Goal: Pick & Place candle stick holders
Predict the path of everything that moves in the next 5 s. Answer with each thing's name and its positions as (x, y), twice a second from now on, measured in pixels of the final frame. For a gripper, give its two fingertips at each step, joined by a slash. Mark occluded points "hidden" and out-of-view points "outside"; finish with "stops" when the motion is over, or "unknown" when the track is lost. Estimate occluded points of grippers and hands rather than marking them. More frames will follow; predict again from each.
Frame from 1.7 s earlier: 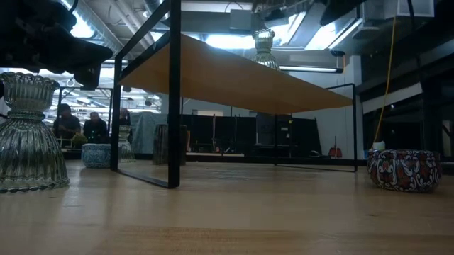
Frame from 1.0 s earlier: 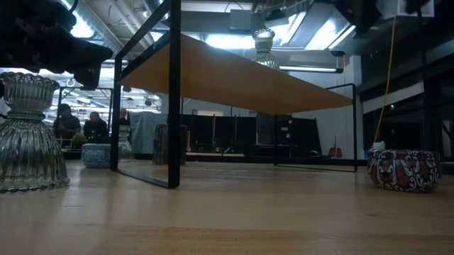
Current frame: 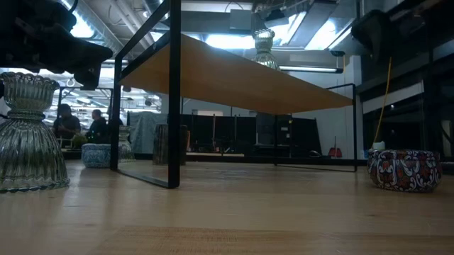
robot's right gripper: outside/(378, 69) outside/(382, 104) outside/(378, 121) (444, 144)/(370, 147) (444, 143)/(369, 147) (442, 143)/(367, 147) (440, 146)/(365, 148) (444, 178)/(367, 170) (444, 182)/(368, 173) (433, 178)/(362, 170) (422, 177)/(367, 170)

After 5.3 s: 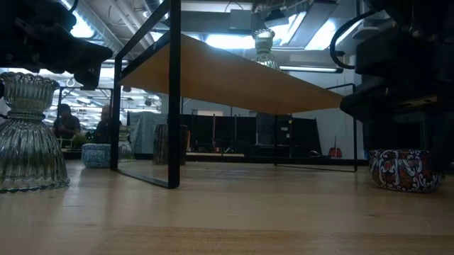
dark floral patterned candle tin: (406, 171) (410, 147) (414, 124) (416, 113) (416, 113) (420, 113) (409, 83) (377, 58) (336, 61) (310, 78) (303, 88)
robot's right gripper: (422, 177)/(368, 170) (425, 129)/(370, 134) (434, 125)/(378, 131) (436, 111)/(379, 121) (437, 112)/(379, 121) (437, 112)/(380, 121) (434, 82)/(383, 96) (390, 45)/(359, 64) (335, 52)/(325, 65) (301, 80)/(300, 87) (295, 90)/(300, 96)

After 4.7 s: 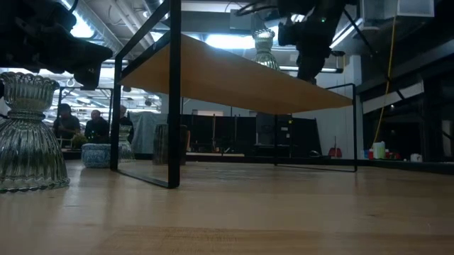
robot's right gripper: (296, 87)/(298, 93) (295, 91)/(300, 96) (294, 91)/(299, 96) (294, 92)/(300, 97) (293, 91)/(299, 97) (289, 80)/(295, 87) (308, 50)/(310, 61) (354, 57)/(345, 70) (388, 66)/(362, 78) (438, 59)/(385, 77) outside/(412, 78)

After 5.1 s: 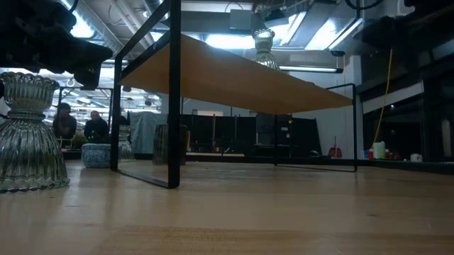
robot's right gripper: outside/(417, 81) outside/(419, 113) outside/(438, 126) outside outside outside outside outside outside outside outside

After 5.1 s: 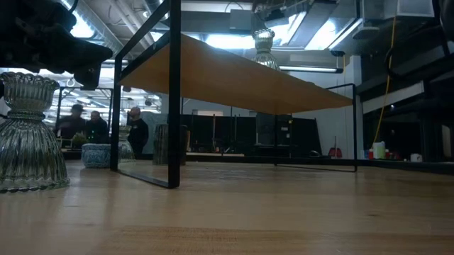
red patterned candle tin: hidden hidden hidden hidden hidden hidden (388, 34) (344, 51) (323, 70) (319, 74) (318, 77)
robot's right gripper: outside outside outside outside outside outside/(435, 91) (401, 24)/(382, 48) (339, 48)/(342, 64) (322, 72)/(329, 82) (320, 77)/(327, 85) (316, 83)/(323, 91)

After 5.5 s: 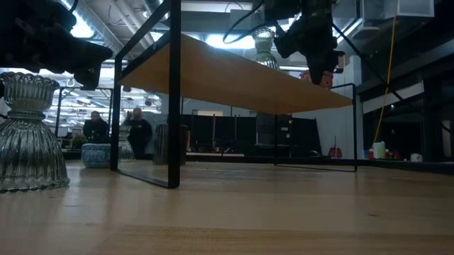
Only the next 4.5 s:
robot's right gripper: (315, 86)/(321, 94) (314, 85)/(321, 94) (313, 80)/(320, 90) (313, 76)/(320, 87) (318, 52)/(322, 67) (312, 54)/(313, 65) (304, 62)/(305, 67) (304, 63)/(305, 67) (300, 60)/(300, 62) (300, 67)/(300, 67)

